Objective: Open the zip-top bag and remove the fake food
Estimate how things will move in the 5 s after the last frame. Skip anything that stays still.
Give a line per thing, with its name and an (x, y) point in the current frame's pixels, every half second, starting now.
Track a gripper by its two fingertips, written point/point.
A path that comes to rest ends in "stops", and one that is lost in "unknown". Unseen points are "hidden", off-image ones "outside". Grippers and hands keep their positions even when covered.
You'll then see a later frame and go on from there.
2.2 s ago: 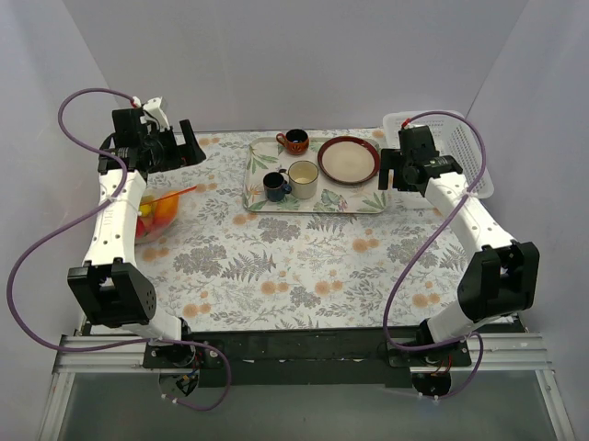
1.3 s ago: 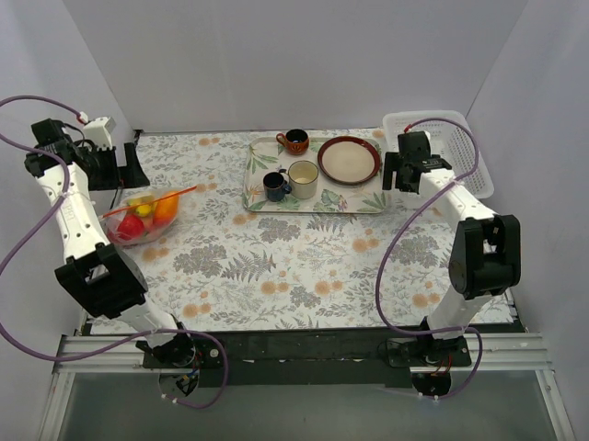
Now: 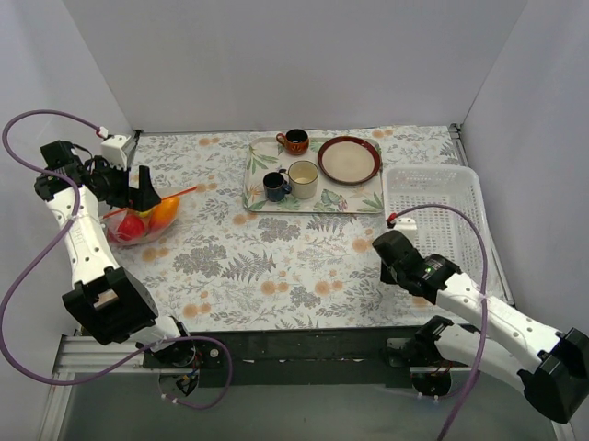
white perforated plastic basket: (437, 226) (385, 242) (353, 252) (341, 255) stops
clear zip-top bag of fake food: (144, 216) (144, 216) (144, 216) (144, 216) (144, 216) (144, 216) (148, 216) (169, 218) (182, 222) (183, 218) (182, 215)
robot's left gripper: (132, 191)/(161, 199) (146, 195)/(174, 202) (144, 192)/(173, 201) (147, 201)/(172, 222) (157, 191)/(182, 215) (150, 180)/(174, 202) (164, 193)/(171, 199) (195, 188)/(196, 190) (191, 221)/(203, 239) (178, 187)/(195, 205) (156, 197)/(172, 213)
robot's right gripper: (384, 270)/(389, 270) (339, 303)/(344, 301) (284, 293)/(310, 291) (255, 265)/(289, 258) (275, 261)/(307, 253) (274, 263)/(305, 254) (283, 257)/(313, 251) (278, 259)/(310, 246) (261, 255)/(285, 225) (269, 272)/(290, 242) (269, 271)/(291, 242)

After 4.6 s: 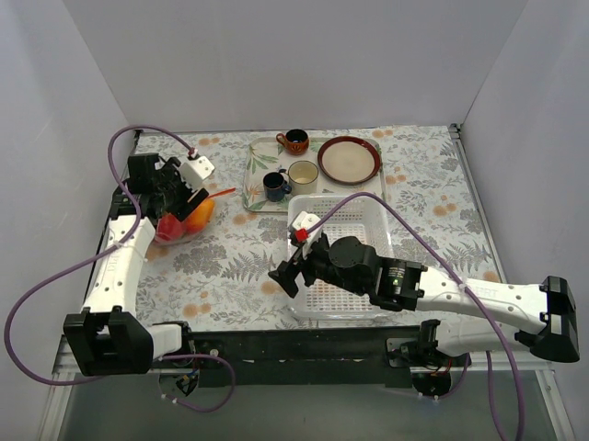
clear zip-top bag of fake food: (183, 217) (181, 215) (182, 214) (183, 212) (182, 211) (180, 209) (176, 208) (201, 232) (224, 252) (240, 267) (236, 272)
robot's left gripper: (176, 185)/(193, 203) (156, 198)/(169, 212) (175, 188)/(178, 191) (171, 211)/(190, 236) (160, 190)/(181, 209) (146, 193)/(166, 211) (143, 197)/(145, 198) (165, 200)/(166, 202) (203, 226)/(204, 228) (208, 240)/(209, 241) (207, 243)/(208, 244)
robot's right gripper: (269, 272)/(290, 242) (270, 272)/(292, 243) (276, 271)/(298, 242) (263, 264)/(285, 232) (274, 272)/(295, 241) (277, 276)/(297, 246) (284, 276)/(305, 247) (272, 269)/(293, 237) (237, 255)/(255, 219) (234, 245)/(248, 214) (223, 253)/(231, 226)

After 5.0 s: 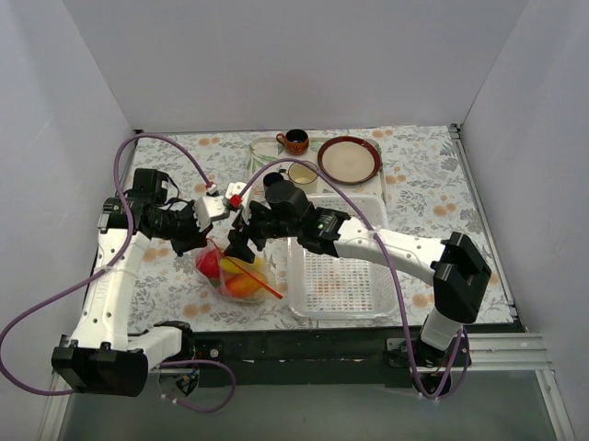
clear zip-top bag of fake food: (236, 272) (236, 271) (238, 266) (240, 260) (248, 251) (254, 245) (255, 248) (255, 251) (255, 252) (233, 233) (238, 237)
robot's left gripper: (207, 243)/(208, 244) (209, 242)/(209, 244) (208, 234)/(209, 236) (204, 225)/(209, 237) (163, 194)/(188, 217) (189, 214)/(206, 238) (198, 217)/(209, 239) (212, 215)/(220, 238) (218, 213)/(219, 217) (215, 199)/(215, 201) (215, 201)/(216, 203)
robot's right gripper: (223, 253)/(231, 226) (223, 253)/(230, 225) (229, 265)/(235, 244) (243, 234)/(243, 234) (253, 226)/(253, 226) (257, 224)/(257, 224) (259, 227)/(259, 227) (258, 230)/(258, 230) (257, 231)/(257, 231) (250, 221)/(255, 212) (228, 212)/(234, 199)

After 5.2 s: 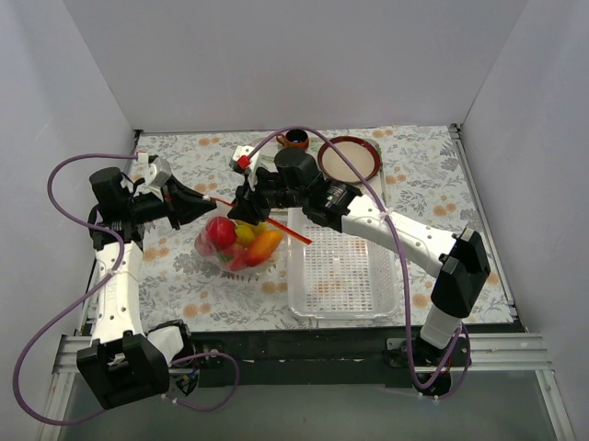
clear zip-top bag of fake food: (241, 239) (235, 240) (238, 247) (239, 249) (242, 249) (243, 250) (242, 250) stops
robot's left gripper: (216, 201)/(216, 203) (218, 195)/(225, 218) (225, 215)/(230, 241) (222, 210)/(229, 238) (223, 207)/(228, 226) (225, 215)/(226, 216) stops
robot's right gripper: (227, 215)/(231, 204) (224, 210)/(224, 210) (227, 218)/(227, 218) (229, 226)/(229, 226) (229, 227)/(229, 227) (231, 220)/(231, 219) (219, 206)/(224, 192) (215, 223)/(218, 210) (214, 216)/(215, 212) (215, 213)/(216, 211) (237, 220)/(238, 217)

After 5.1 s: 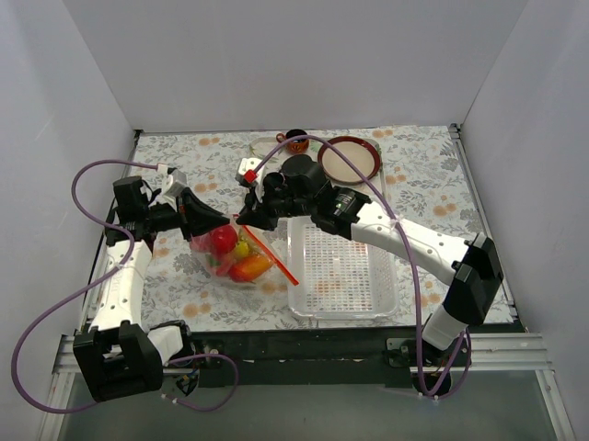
clear zip-top bag of fake food: (237, 252) (240, 252) (245, 254) (244, 257) (238, 256) (235, 242) (225, 229) (215, 231) (209, 237) (206, 235) (188, 231)
robot's left gripper: (229, 218)/(229, 219) (233, 218)/(234, 226) (233, 213)/(234, 222) (233, 216)/(233, 217) (231, 209)/(231, 210) (229, 200)/(230, 201) (203, 174)/(204, 175) (202, 184)/(202, 185) (209, 218)/(210, 220) (206, 208)/(208, 212) (201, 185)/(208, 200)
robot's right gripper: (238, 219)/(239, 217) (232, 210)/(233, 208) (233, 216)/(234, 214) (233, 219)/(234, 217) (234, 225)/(235, 223) (250, 245)/(250, 243) (267, 266)/(267, 264) (259, 261)/(262, 254) (252, 256)/(252, 256) (246, 251)/(246, 251) (239, 230)/(239, 230)

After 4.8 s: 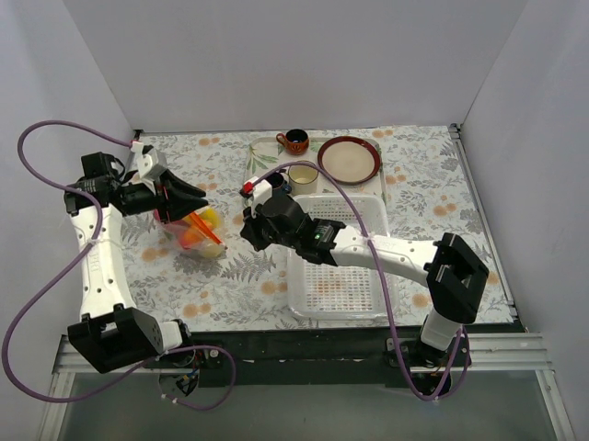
clear zip-top bag of fake food: (192, 231) (182, 232) (180, 237) (186, 270) (184, 272) (185, 272) (182, 271) (176, 249) (188, 265) (177, 263) (157, 257)
robot's left gripper: (205, 193)/(208, 200) (177, 179)/(197, 197) (157, 178)/(174, 187) (182, 246)/(187, 249) (184, 248)/(188, 251) (183, 247)/(188, 250) (177, 250)/(178, 250) (175, 227)/(176, 228) (184, 253)/(185, 253) (178, 256)/(179, 256) (146, 248)/(148, 248)
robot's right gripper: (241, 233)/(241, 233) (246, 243)/(251, 240) (247, 260)/(248, 259) (226, 291)/(226, 291) (206, 287)/(206, 287) (193, 321)/(193, 321) (224, 282)/(224, 282) (213, 228)/(213, 228) (228, 242)/(228, 242) (213, 304)/(213, 304) (191, 306)/(191, 306)

